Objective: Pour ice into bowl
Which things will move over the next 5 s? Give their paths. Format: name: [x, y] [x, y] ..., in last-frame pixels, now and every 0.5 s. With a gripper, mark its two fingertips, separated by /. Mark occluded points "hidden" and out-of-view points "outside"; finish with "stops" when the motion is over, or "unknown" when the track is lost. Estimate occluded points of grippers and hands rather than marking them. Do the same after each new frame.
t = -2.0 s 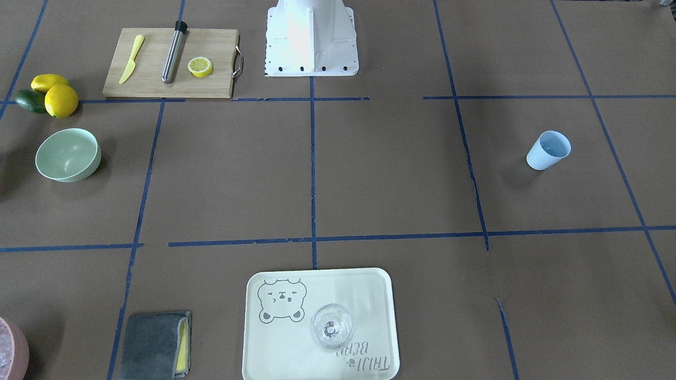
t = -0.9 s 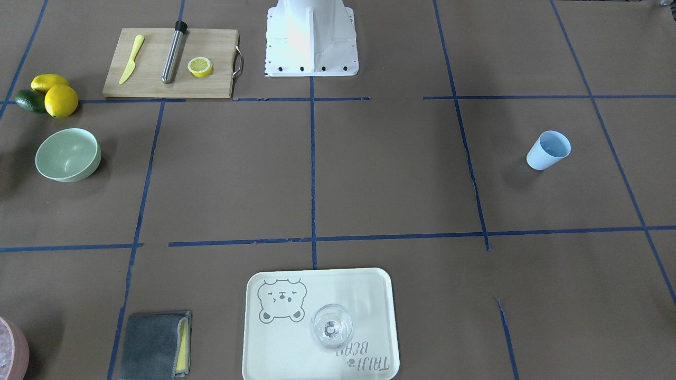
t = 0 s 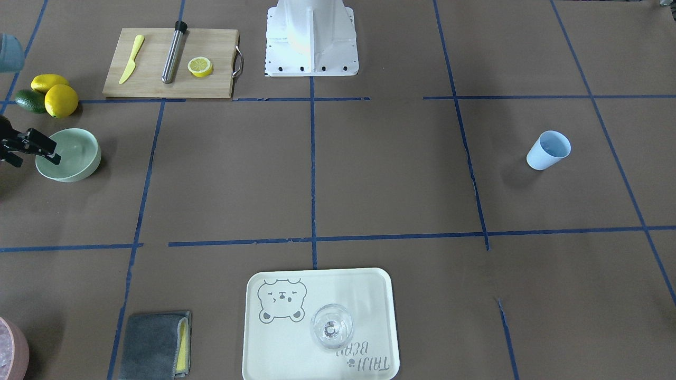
pale green bowl: [69, 155] [81, 154] [93, 154] [142, 153] [247, 152] [351, 152] [372, 153] stops
robot's left gripper: outside outside outside outside outside outside outside/[675, 115] outside/[659, 117] [669, 139]/[628, 124] [652, 139]/[615, 120] [594, 137]/[562, 123]
robot's right gripper: [58, 161]/[23, 164] [71, 158]/[43, 160] [64, 160]/[61, 160] [138, 156]/[136, 156] [280, 151]/[278, 151] [348, 151]/[346, 151] [350, 150]/[348, 149] [357, 153]/[333, 148] [310, 151]/[278, 145] [296, 156]/[264, 149] [280, 165]/[248, 158]

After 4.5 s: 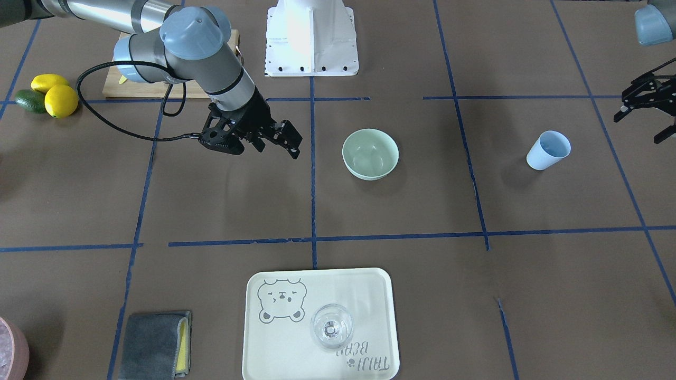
robot's left gripper: [654, 140]/[616, 120] [596, 136]/[564, 122] [576, 138]/[543, 134] [578, 130]/[543, 126] [566, 125]/[531, 123] [563, 128]/[530, 127] [562, 140]/[530, 140] [557, 148]/[525, 149] [557, 152]/[525, 154] [560, 159]/[526, 161] [561, 167]/[529, 171]
robot's right gripper: [296, 156]/[264, 149] [281, 164]/[249, 157] [263, 170]/[231, 163] [265, 165]/[232, 159] [264, 162]/[231, 157] [261, 163]/[228, 158] stops

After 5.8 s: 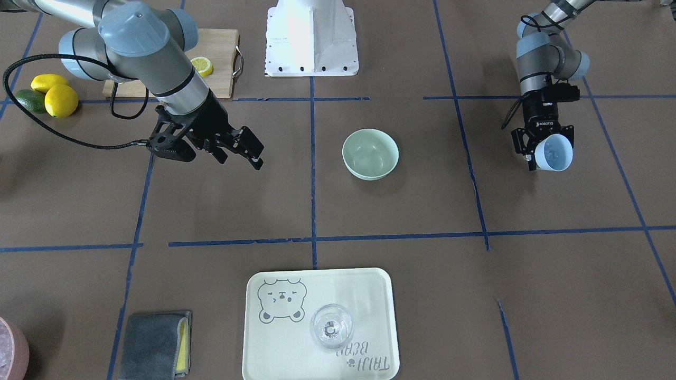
light blue cup: [553, 153] [503, 143] [453, 133] [408, 124] [409, 130] [410, 136] [404, 139] [404, 137] [414, 138] [436, 140] [458, 143]
robot's left gripper: [558, 169]/[533, 171] [525, 156]/[496, 155] [451, 147]/[422, 146] [422, 144]/[398, 145] [419, 147]/[404, 152] [418, 147]/[413, 154] [406, 146]/[409, 155] [406, 142]/[415, 151] [407, 136]/[414, 146] [422, 137]/[418, 148] [476, 154]/[456, 160]

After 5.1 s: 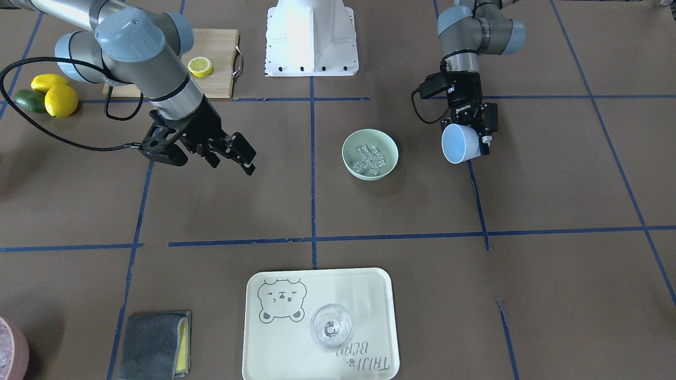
light blue cup: [461, 144] [520, 144] [558, 146] [592, 148] [600, 154] [586, 154] [573, 154] [566, 151] [560, 149] stops
robot's left gripper: [484, 155]/[463, 160] [539, 155]/[510, 161] [576, 162]/[548, 170] [603, 162]/[579, 172] [606, 168]/[585, 177] [594, 172]/[573, 180] [580, 168]/[559, 175] [572, 165]/[550, 170] [568, 165]/[546, 170] [571, 160]/[540, 168] [572, 154]/[541, 162]
robot's right gripper: [251, 172]/[219, 165] [250, 174]/[218, 168] [250, 176]/[217, 169] [241, 182]/[209, 174] [240, 182]/[208, 175] [240, 182]/[208, 175] [241, 182]/[208, 175] [241, 182]/[209, 175] [242, 181]/[210, 174] stops

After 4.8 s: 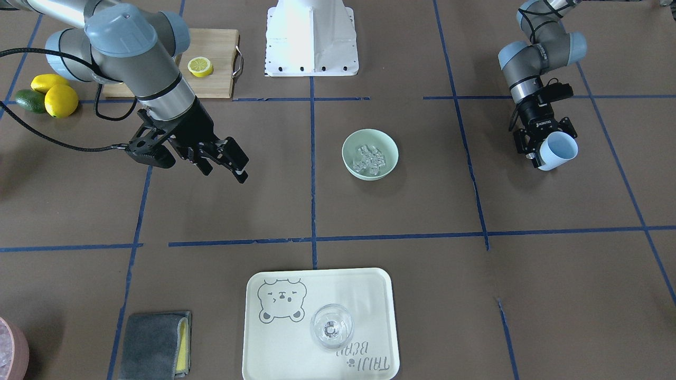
robot's left gripper: [570, 159]/[539, 167] [578, 148]/[546, 155] [583, 137]/[549, 144] [588, 130]/[552, 136] [597, 124]/[557, 125] [619, 129]/[573, 130] [658, 137]/[605, 136] outside/[643, 136] outside/[661, 127] outside outside
robot's right gripper: [243, 180]/[211, 173] [245, 176]/[212, 169] [244, 176]/[212, 169] [246, 175]/[214, 168] [253, 171]/[220, 165] [258, 168]/[225, 162] [261, 166]/[228, 161] [285, 152]/[252, 149] [319, 139]/[286, 138] [355, 145]/[321, 143] [364, 156]/[330, 153]

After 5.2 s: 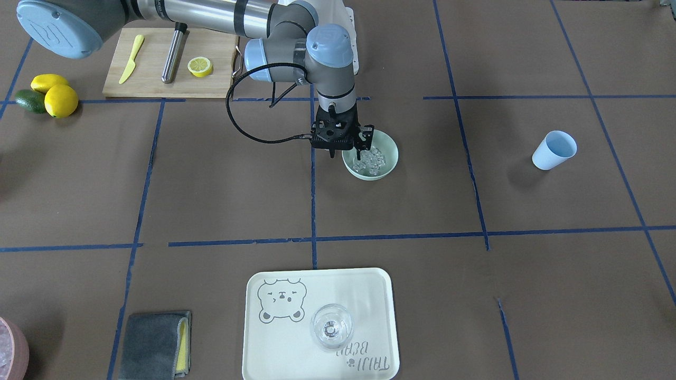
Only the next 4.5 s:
pale green bowl: [371, 154] [354, 153] [336, 151] [231, 149] [142, 156] [84, 161] [80, 164] stops
clear ice cubes: [369, 160] [353, 158] [338, 156] [239, 155] [152, 161] [96, 166] [92, 169] stops
robot's right gripper: [362, 156]/[330, 153] [349, 156]/[345, 155] [313, 153]/[311, 153] [205, 157]/[204, 157] [101, 166]/[99, 166] [59, 170]/[57, 170] [55, 175]/[53, 176] [56, 175]/[54, 176] [60, 174]/[57, 174] [67, 168]/[49, 173]

